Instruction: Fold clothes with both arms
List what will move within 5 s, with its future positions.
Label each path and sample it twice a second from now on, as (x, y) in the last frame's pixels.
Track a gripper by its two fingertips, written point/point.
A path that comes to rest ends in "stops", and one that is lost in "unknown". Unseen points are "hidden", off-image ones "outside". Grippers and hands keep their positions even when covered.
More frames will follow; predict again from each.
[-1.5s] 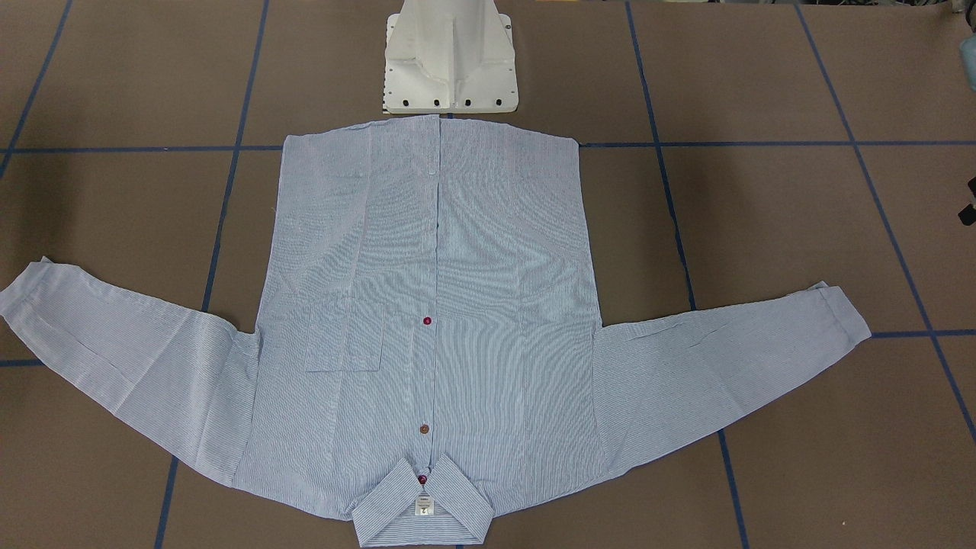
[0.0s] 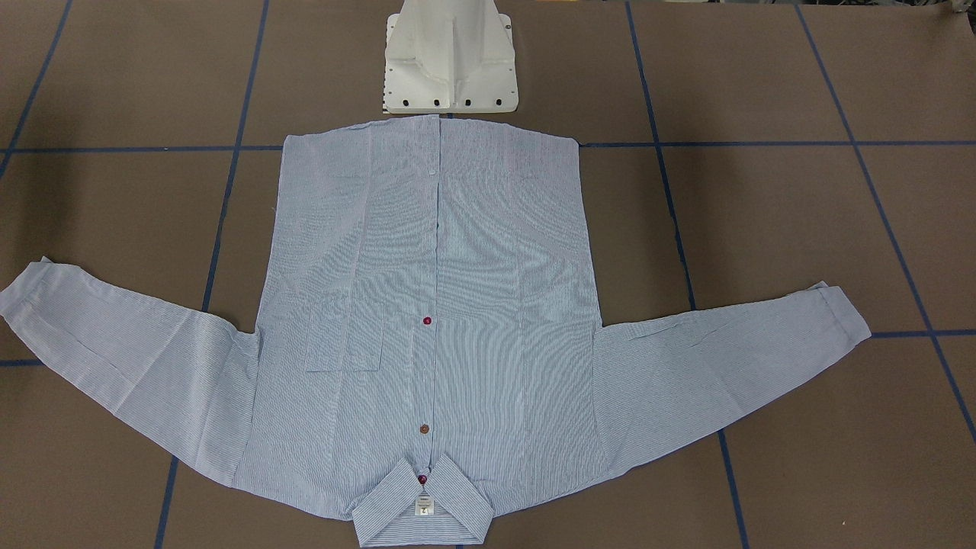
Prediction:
light blue striped shirt: (432, 332) (432, 332) (432, 332) (432, 332) (432, 332) (432, 332) (432, 332) (438, 333) (449, 334) (462, 333) (474, 332)
robot's right gripper: outside (2, 275)/outside (36, 271)/outside (45, 273)/(9, 258) (49, 274)/(17, 262) (50, 273)/(26, 263) (44, 269)/(44, 269) (73, 276)/(73, 275) (196, 322)/(196, 322) (348, 358)/(347, 358) (447, 358)/(447, 358)

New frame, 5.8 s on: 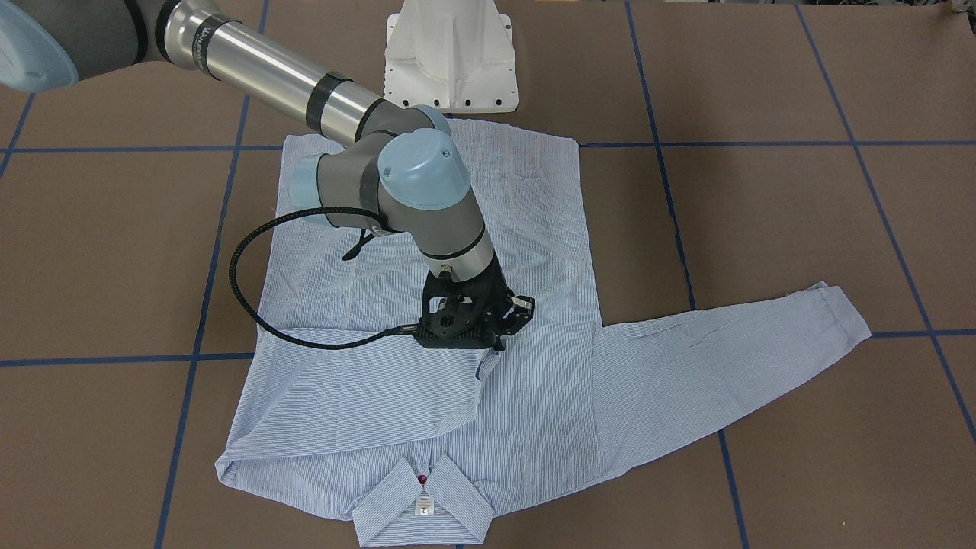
light blue striped shirt: (479, 331) (479, 331) (479, 331) (479, 331) (479, 331) (479, 331) (479, 331) (479, 331) (480, 331) (469, 331) (451, 331)
robot's left gripper: outside outside outside (967, 257)/(910, 241) (908, 305)/(862, 298) (860, 302)/(827, 300) (852, 299)/(827, 297) (846, 299)/(828, 298) (846, 302)/(836, 302) (812, 303)/(811, 303) (667, 309)/(667, 309)
robot's right gripper: (503, 346)/(503, 346) (511, 343)/(509, 343) (541, 337)/(504, 336) (509, 339)/(452, 332) (442, 356)/(389, 345) (420, 368)/(367, 355) (413, 370)/(361, 356) (401, 375)/(349, 361) (391, 382)/(339, 366) (331, 383)/(280, 366) (174, 389)/(122, 375)

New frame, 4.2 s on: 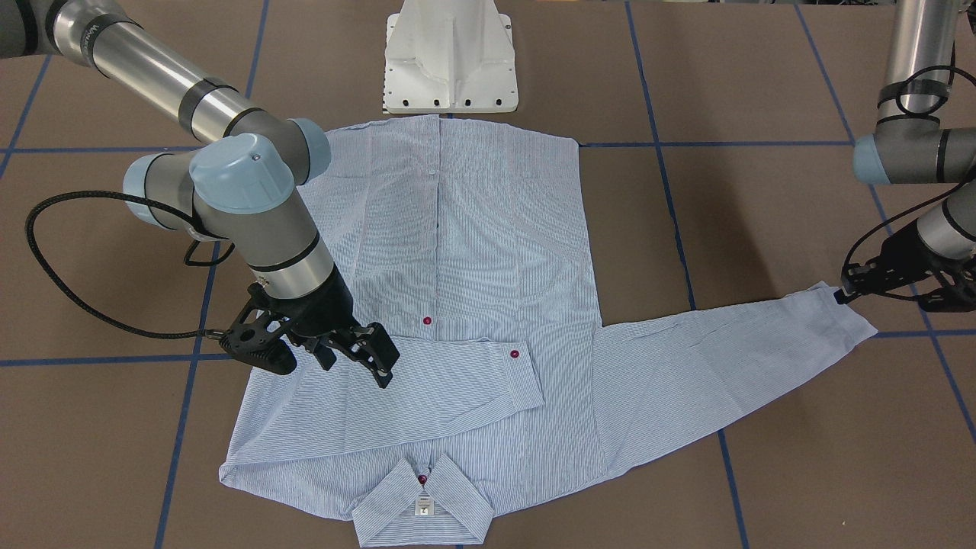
light blue striped shirt: (480, 331) (463, 331) (446, 331) (437, 330) (430, 328) stops
robot's left gripper: (839, 302)/(838, 302) (782, 307)/(782, 307) (605, 307)/(605, 307) (447, 302)/(447, 302) (383, 306)/(383, 306) (365, 306)/(365, 306) (346, 302)/(346, 301) (330, 302)/(321, 301) (340, 294)/(275, 280) (422, 229)/(364, 211) (533, 183)/(477, 159)
robot's right gripper: (384, 383)/(332, 367) (288, 384)/(237, 368) (124, 387)/(71, 375) (51, 379)/outside (47, 382)/outside (47, 384)/outside (46, 384)/outside (45, 385)/outside (44, 385)/outside (60, 353)/(15, 336) (184, 282)/(150, 259)

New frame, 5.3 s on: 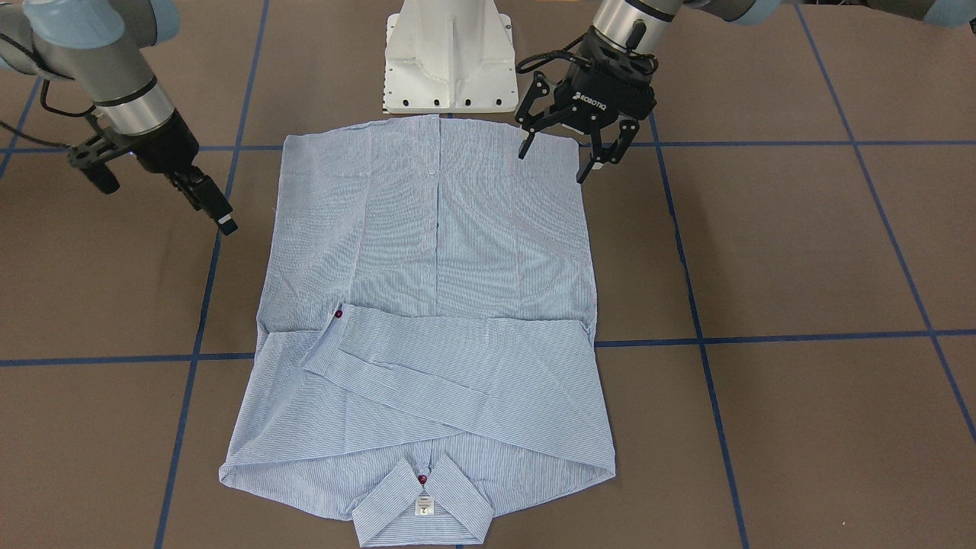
robot's left gripper: (575, 181)/(521, 158) (616, 173)/(566, 153) (629, 174)/(579, 155) (630, 174)/(580, 156) (629, 175)/(579, 157) (626, 174)/(576, 156) (629, 174)/(578, 157) (642, 171)/(592, 158) (652, 169)/(603, 158) (652, 155)/(607, 145) (612, 125)/(573, 122)
robot's right gripper: (231, 233)/(204, 211) (280, 174)/(259, 150) (304, 157)/(284, 135) (307, 157)/(288, 136) (304, 156)/(287, 137) (297, 148)/(293, 143) (292, 141)/(292, 140) (287, 137)/(287, 137) (286, 134)/(286, 134) (281, 130)/(281, 130) (278, 130)/(277, 129)

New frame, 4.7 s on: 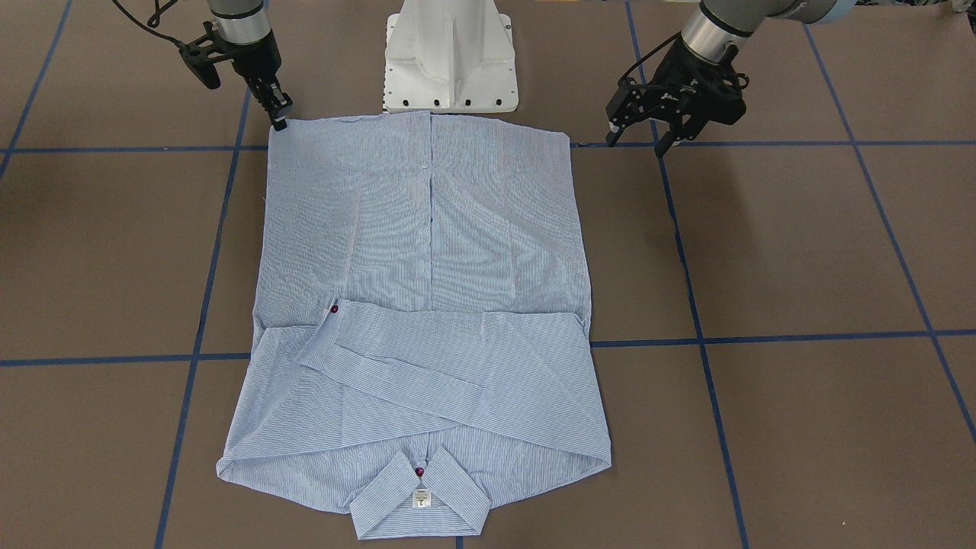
robot's left gripper: (633, 141)/(591, 134) (600, 120)/(563, 118) (580, 114)/(547, 115) (576, 122)/(547, 123) (567, 129)/(541, 131) (565, 136)/(544, 137) (565, 139)/(548, 140) (557, 139)/(557, 139) (561, 134)/(561, 134) (564, 128)/(563, 128) (566, 155)/(566, 155)

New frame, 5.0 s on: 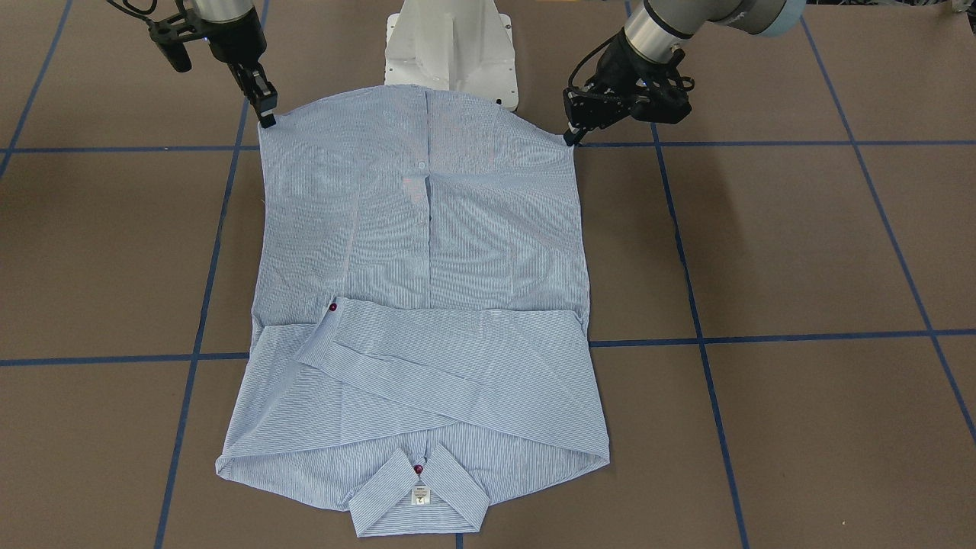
light blue striped shirt: (418, 311) (417, 342) (417, 373) (416, 385) (416, 390) (416, 394) stops
robot's left gripper: (566, 154)/(566, 154) (580, 221)/(580, 221) (597, 275)/(597, 275) (602, 330)/(602, 330) (594, 376)/(594, 376) (589, 402)/(589, 402) (597, 421)/(597, 421) (620, 435)/(605, 440) (632, 438)/(612, 445) (631, 414)/(611, 420) (635, 411)/(616, 417)
robot's right gripper: (268, 138)/(268, 138) (246, 216)/(246, 216) (236, 294)/(235, 294) (223, 361)/(222, 360) (223, 407)/(222, 407) (218, 437)/(218, 436) (211, 453)/(211, 452) (224, 477)/(209, 458) (228, 485)/(188, 438) (253, 385)/(219, 348) (257, 325)/(229, 292)

